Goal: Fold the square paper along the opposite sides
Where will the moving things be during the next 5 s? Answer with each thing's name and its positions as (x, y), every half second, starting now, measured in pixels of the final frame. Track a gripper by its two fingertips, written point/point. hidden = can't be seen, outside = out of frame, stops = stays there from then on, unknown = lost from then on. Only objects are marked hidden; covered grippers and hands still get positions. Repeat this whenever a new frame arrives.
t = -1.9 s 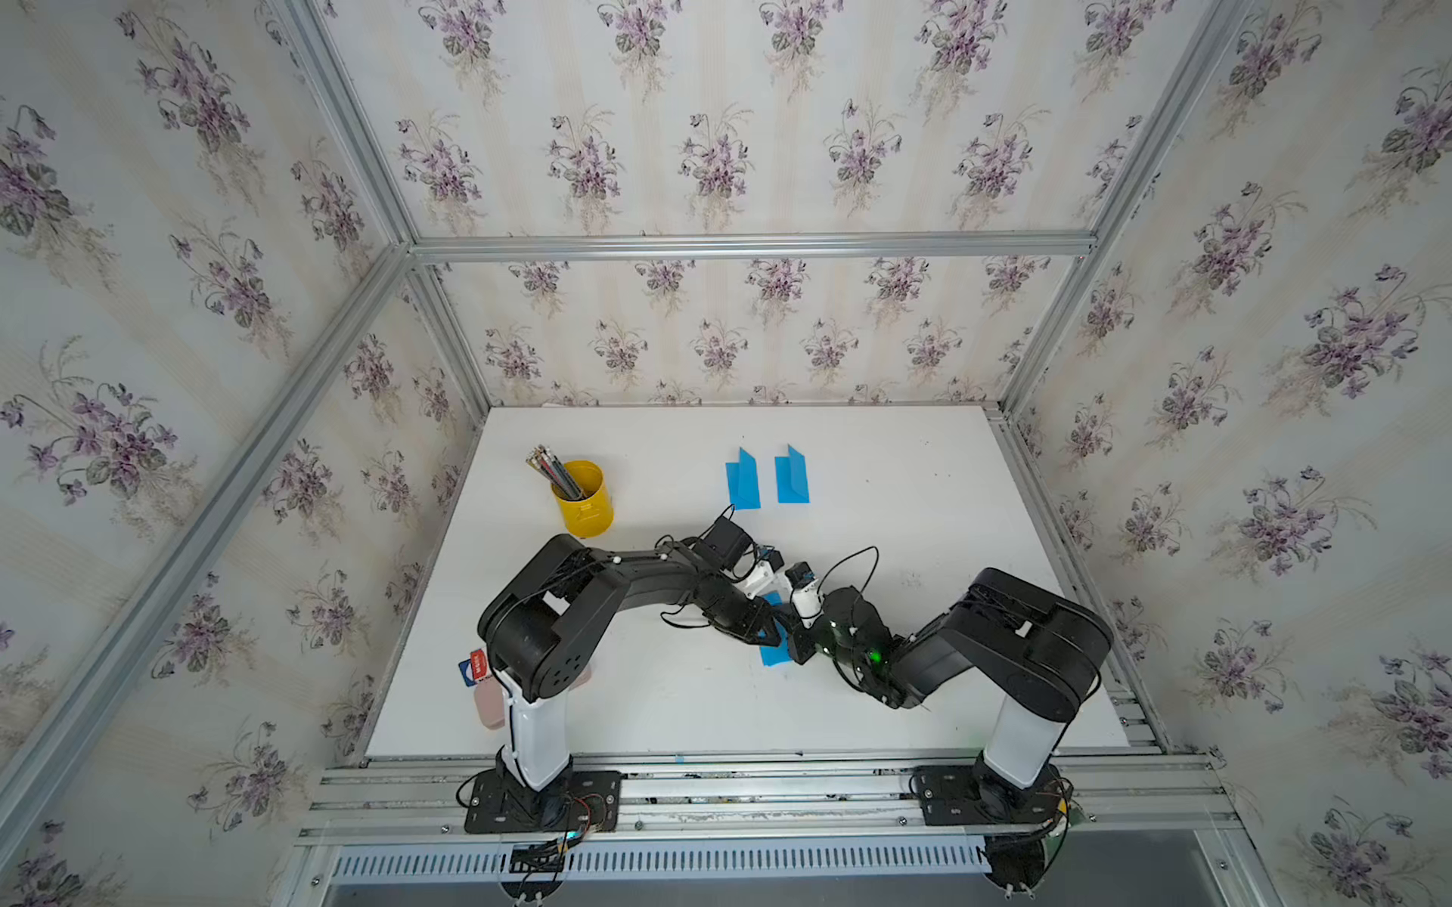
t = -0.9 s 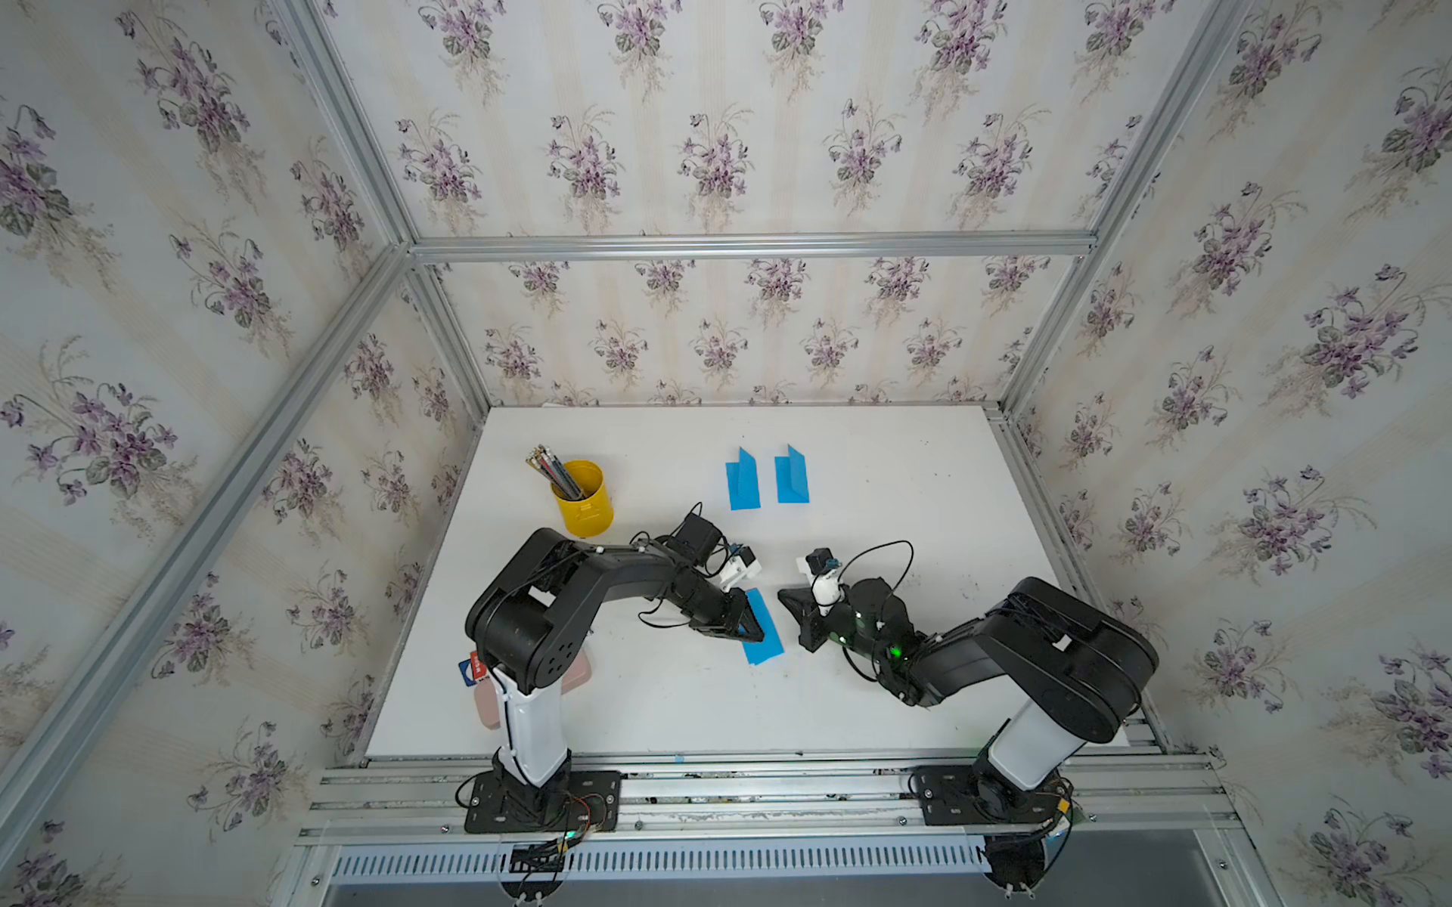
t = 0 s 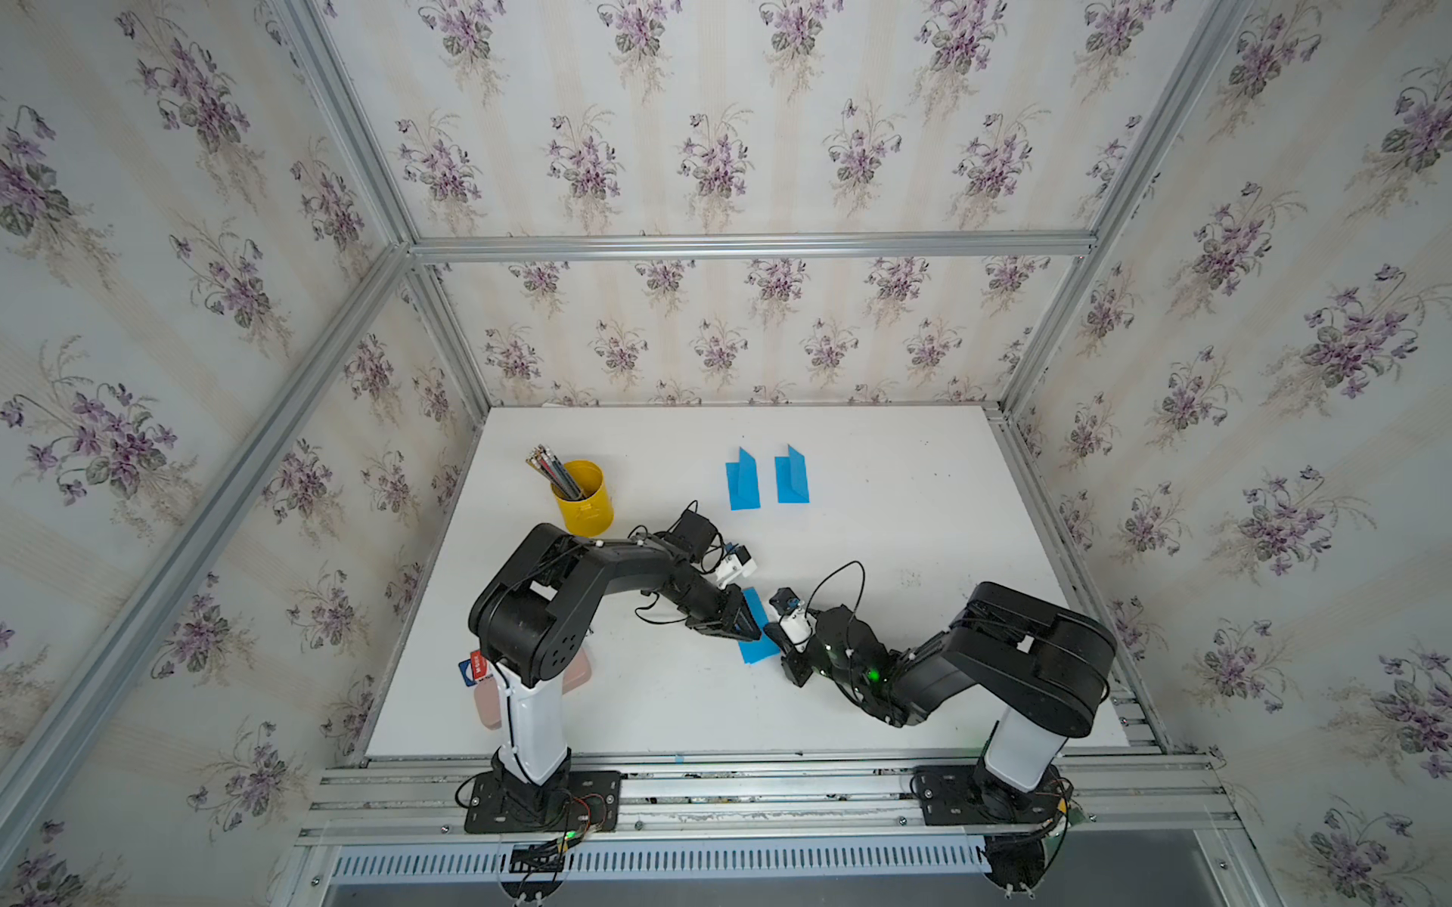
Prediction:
robot's right gripper: (766, 631)/(767, 630) (772, 638)/(773, 637) (768, 638)/(768, 637) (766, 650)/(767, 649) (772, 661)/(773, 660) (763, 590)/(764, 589) (761, 593)/(762, 592) (768, 582)/(770, 582) (756, 593)/(756, 592) (758, 601)/(759, 600) (767, 587)/(768, 586)

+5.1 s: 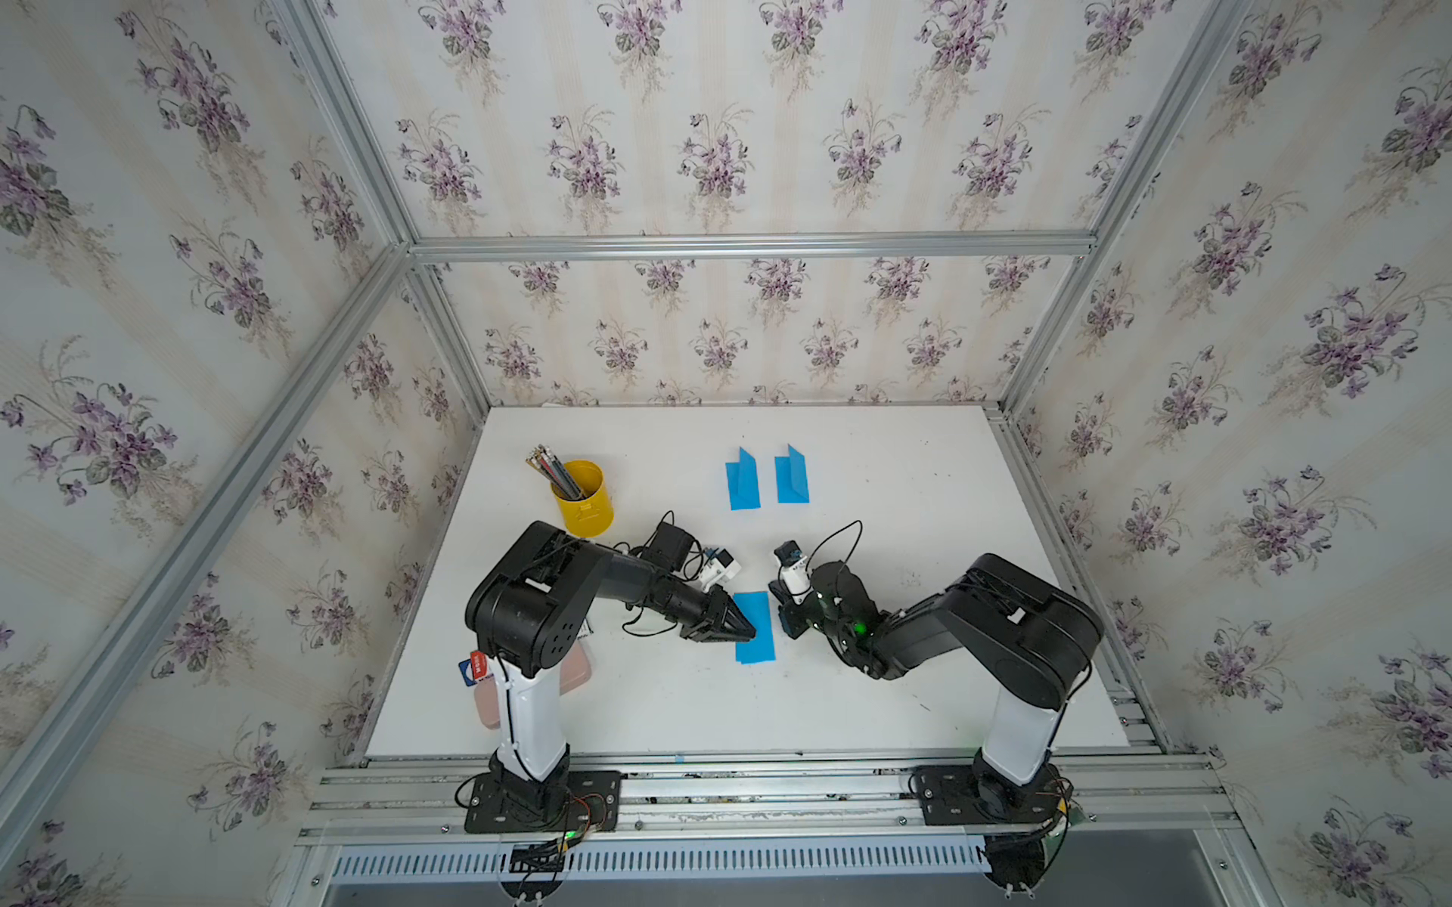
robot's right gripper: (770, 586)/(771, 585) (757, 621)/(757, 620) (759, 640)/(760, 639) (752, 637)/(753, 636) (755, 631)/(756, 629) (747, 587)/(748, 587) (759, 580)/(760, 580) (765, 581)/(770, 578) (768, 606)/(770, 605) (757, 598)/(758, 597) (753, 598)/(754, 597)

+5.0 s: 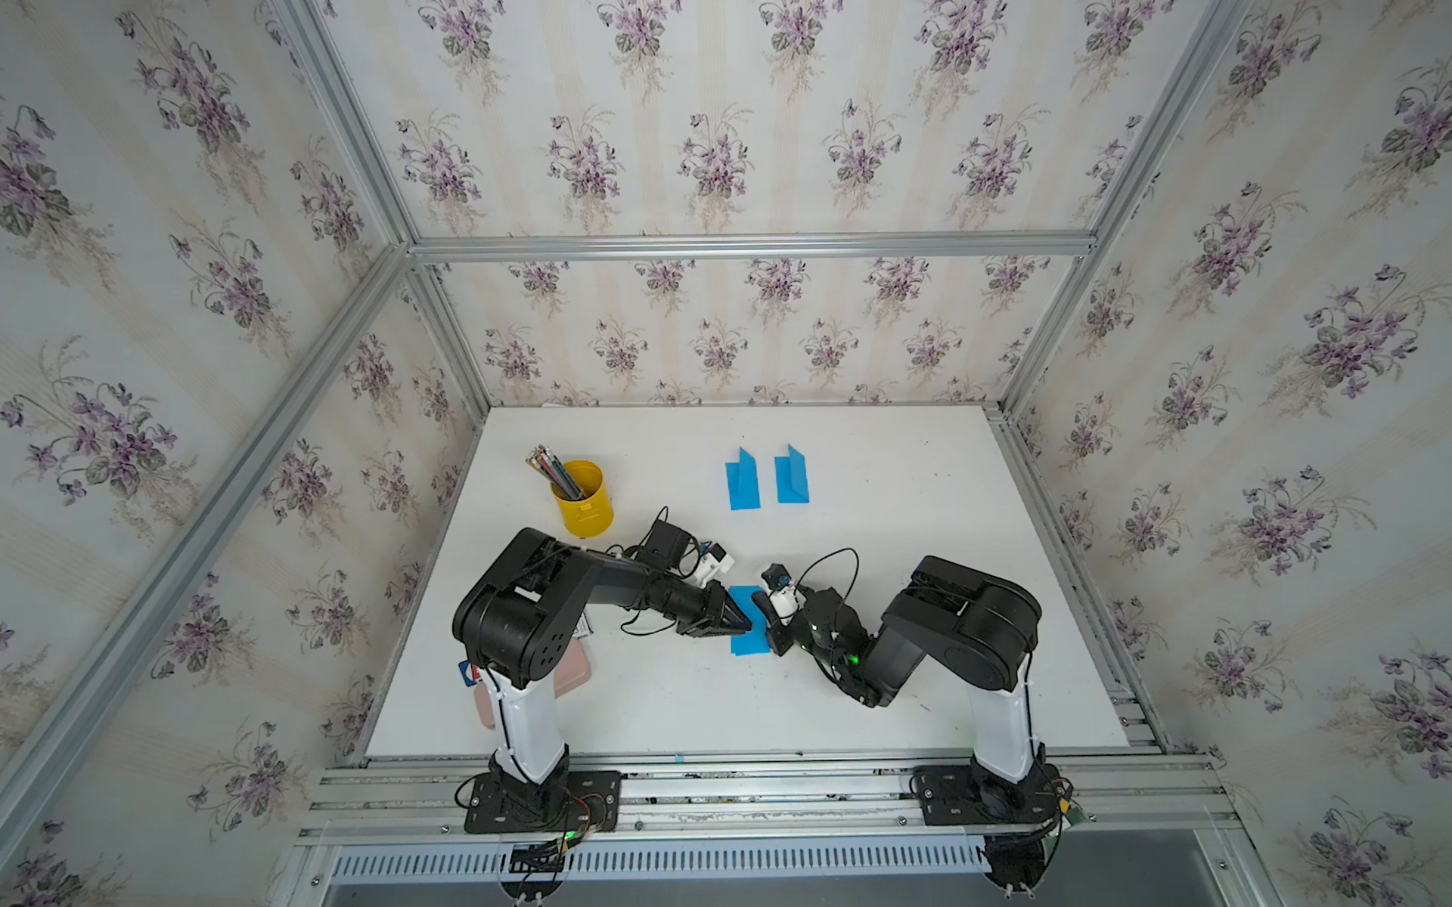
robot's right gripper: (754, 597)/(755, 596) (760, 586)/(761, 585) (760, 591)/(761, 590) (758, 608)/(759, 607) (768, 605)/(769, 604) (754, 637)/(755, 636) (757, 643)/(758, 642) (759, 617)/(760, 616) (752, 588)/(753, 587) (771, 580)/(772, 579) (753, 605)/(754, 604)

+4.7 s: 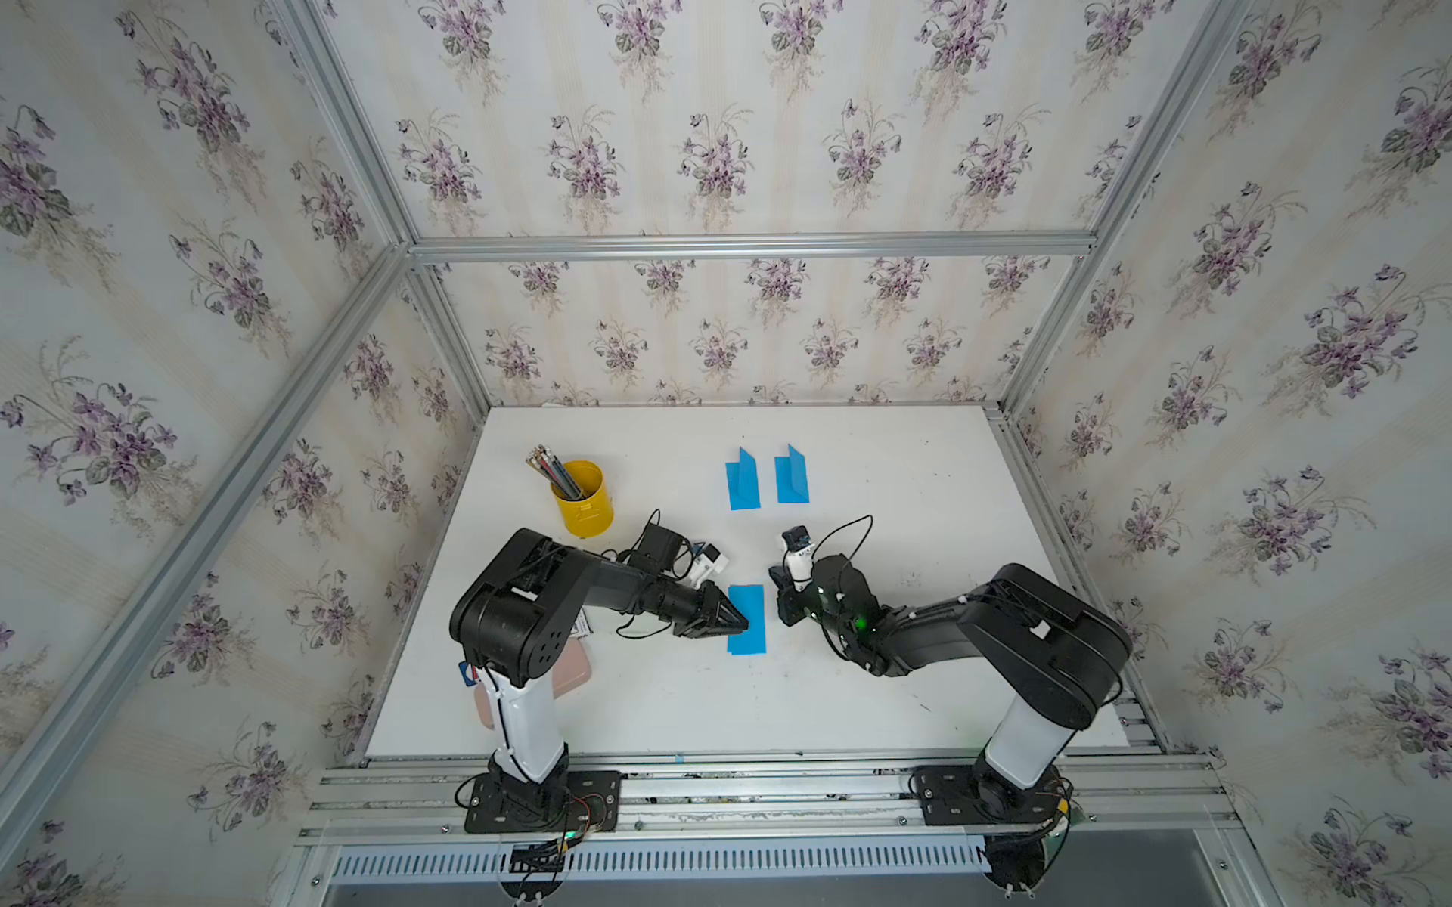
blue folded paper: (746, 619) (746, 619) (746, 619) (746, 619) (746, 619) (746, 619) (746, 619) (747, 619) (758, 598) (782, 552) (794, 534)
robot's left gripper: (735, 636)/(741, 633) (735, 635)/(741, 632) (736, 638)/(742, 634) (736, 638)/(741, 634) (736, 638)/(741, 634) (736, 638)/(742, 634) (736, 637)/(741, 634) (736, 637)/(741, 634) (751, 585)/(758, 582) (774, 551)/(783, 549) (794, 551)/(804, 550)
robot's right gripper: (771, 573)/(772, 572) (753, 614)/(754, 613) (764, 613)/(766, 612) (751, 592)/(752, 591) (763, 586)/(764, 585) (753, 602)/(754, 601) (770, 623)/(771, 622) (761, 644)/(762, 643) (821, 589)/(823, 588) (830, 588)/(831, 587) (835, 585)/(837, 585)

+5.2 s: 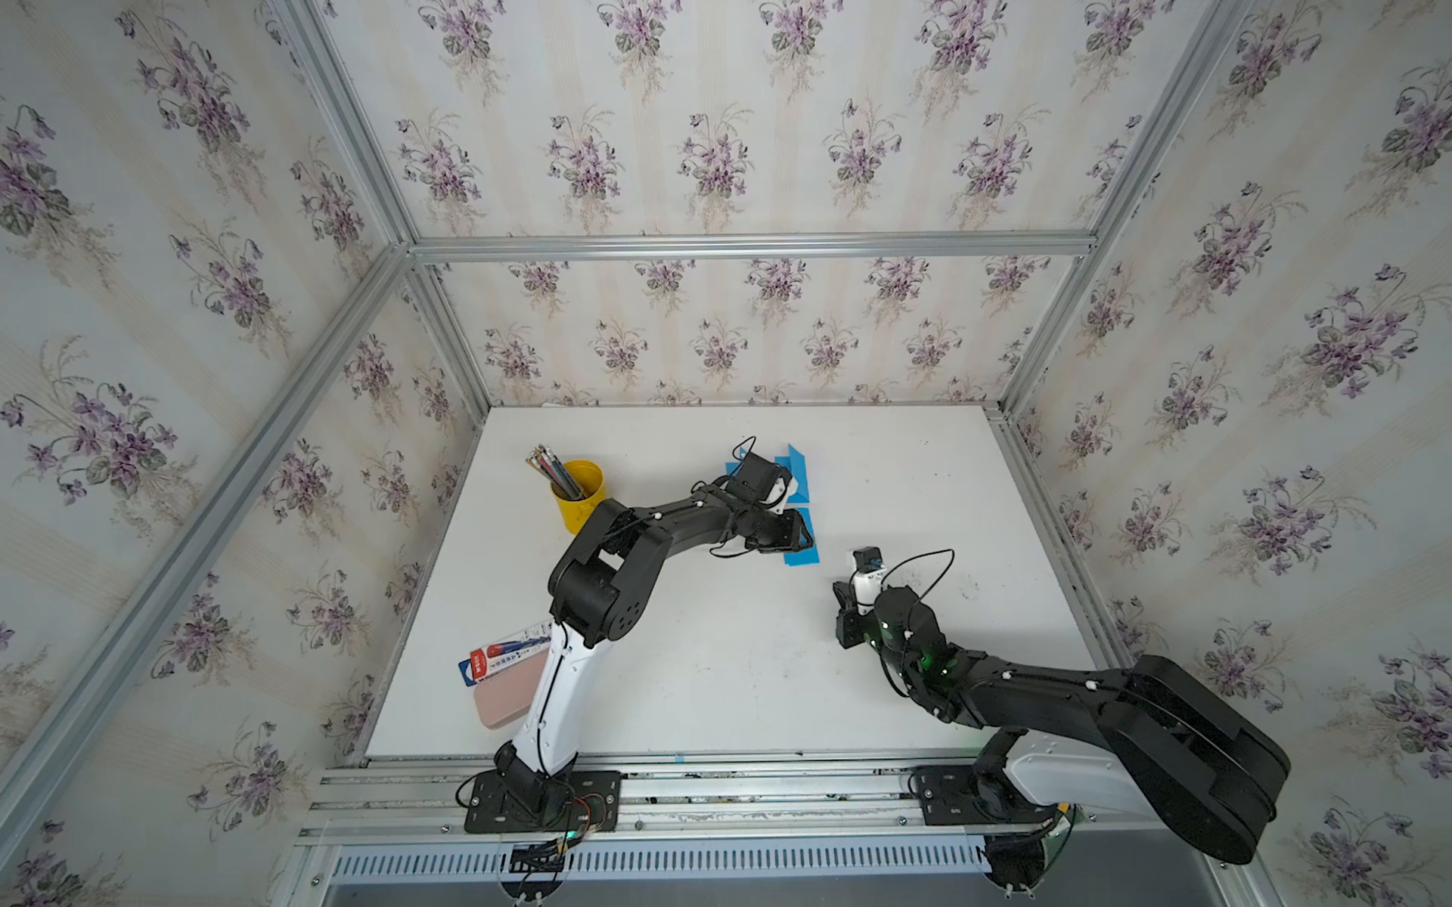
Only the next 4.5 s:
robot's left gripper: (791, 551)/(806, 550) (786, 544)/(807, 543) (785, 538)/(808, 538) (759, 544)/(788, 543) (776, 545)/(804, 544) (780, 546)/(807, 546) (770, 476)/(809, 485) (612, 491)/(669, 509) (541, 554)/(593, 558) (547, 525)/(601, 527)
robot's right gripper: (836, 586)/(837, 585) (834, 582)/(835, 581) (830, 576)/(831, 576) (828, 575)/(829, 575) (830, 574)/(832, 574) (831, 573)/(833, 572) (808, 514)/(850, 503) (910, 508)/(968, 510) (932, 519)/(989, 528) (932, 514)/(989, 524)

